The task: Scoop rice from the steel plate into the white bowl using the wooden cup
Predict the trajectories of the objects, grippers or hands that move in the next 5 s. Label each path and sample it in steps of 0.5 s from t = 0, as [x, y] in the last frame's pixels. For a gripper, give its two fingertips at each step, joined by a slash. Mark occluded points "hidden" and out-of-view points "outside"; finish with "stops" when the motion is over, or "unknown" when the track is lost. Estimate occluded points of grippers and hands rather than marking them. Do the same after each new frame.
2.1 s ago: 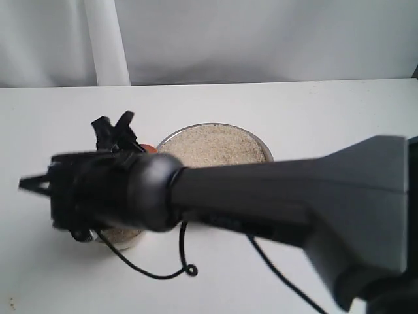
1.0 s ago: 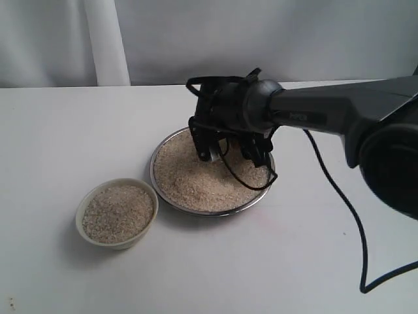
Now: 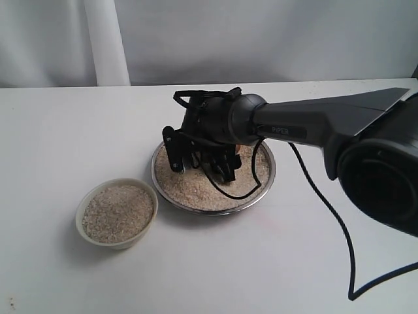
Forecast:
brown wooden cup: [220, 150] [218, 151] [217, 152] [215, 152] [205, 125] [179, 118] [129, 139] [132, 147] [134, 154] [138, 159] [141, 158]
robot's right gripper: [227, 164]/[217, 130] [217, 173]/[212, 138] [214, 174]/[221, 141] [209, 176]/[219, 145] [202, 151]/[217, 121] [170, 133]/[187, 101] [131, 168]/[134, 123] [144, 189]/[132, 146] [150, 177]/[128, 136] [152, 179]/[121, 142] [161, 174]/[129, 139]

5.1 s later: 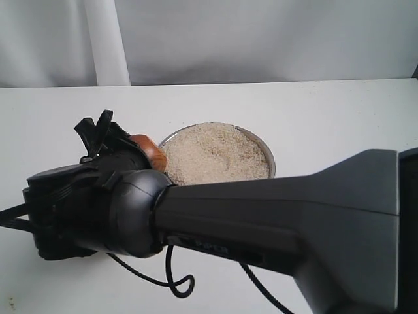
brown wooden cup: [142, 158] [144, 152] [140, 152] [150, 148] [205, 99] [263, 110] [276, 133] hidden [239, 159] [226, 157] [220, 155]
robot's right gripper: [161, 174]/[128, 139] [162, 166]/[128, 133] [161, 164]/[121, 136] [173, 167]/[145, 129] [210, 118]/[214, 73] [268, 137]/[265, 99] [288, 154]/[275, 120] [262, 155]/[240, 125] [250, 177]/[232, 146] [228, 184]/[224, 149] [217, 185]/[225, 153]

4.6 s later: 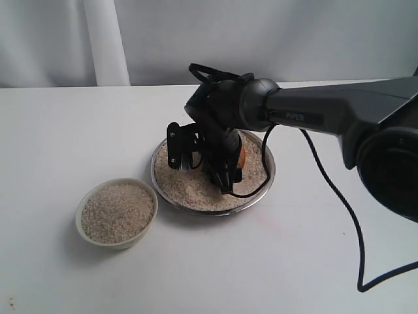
brown wooden cup: [223, 156] [219, 154] [217, 154] [213, 151] [197, 114] [150, 142] [153, 152] [153, 166] [153, 169] hidden hidden
robot's right gripper: [227, 184]/[223, 149] [215, 183]/[224, 152] [207, 178]/[220, 150] [205, 177]/[219, 147] [181, 141]/[199, 109] [141, 166]/[150, 121] [146, 173]/[147, 125] [151, 185]/[143, 139] [158, 183]/[145, 138] [151, 182]/[135, 139] [150, 185]/[126, 144]

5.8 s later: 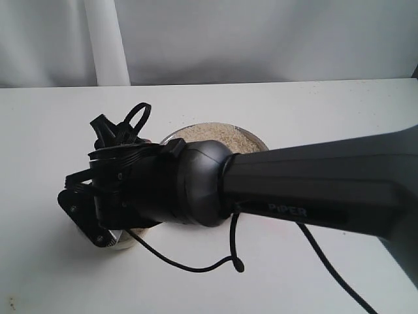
brown wooden cup: [133, 162] [129, 159] [125, 155] [124, 154] [127, 144] [134, 138] [167, 121] [279, 129] [336, 143] [311, 157] [303, 161]
robot's right gripper: [155, 182]/[125, 145] [152, 173]/[119, 138] [142, 170]/[106, 137] [143, 166]/[102, 138] [145, 152]/[100, 130] [148, 156]/[109, 127] [157, 132]/[171, 81] [298, 134]/[332, 111] [305, 159]/[332, 147] [284, 172]/[304, 158] [280, 176]/[300, 160]

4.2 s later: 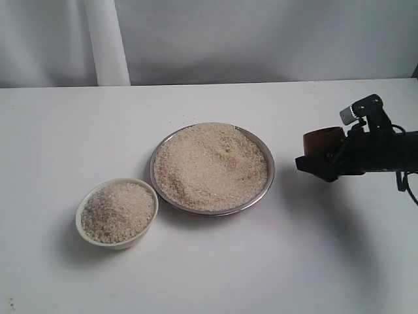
brown wooden cup: [325, 152] [301, 161] [304, 161] [313, 171] [317, 173] stops
robot's right gripper: [299, 163]/[322, 150] [278, 176]/[297, 160] [281, 176]/[303, 159] [283, 158]/[308, 140] [288, 122]/[312, 110] [337, 36]/[337, 36] outside outside stops

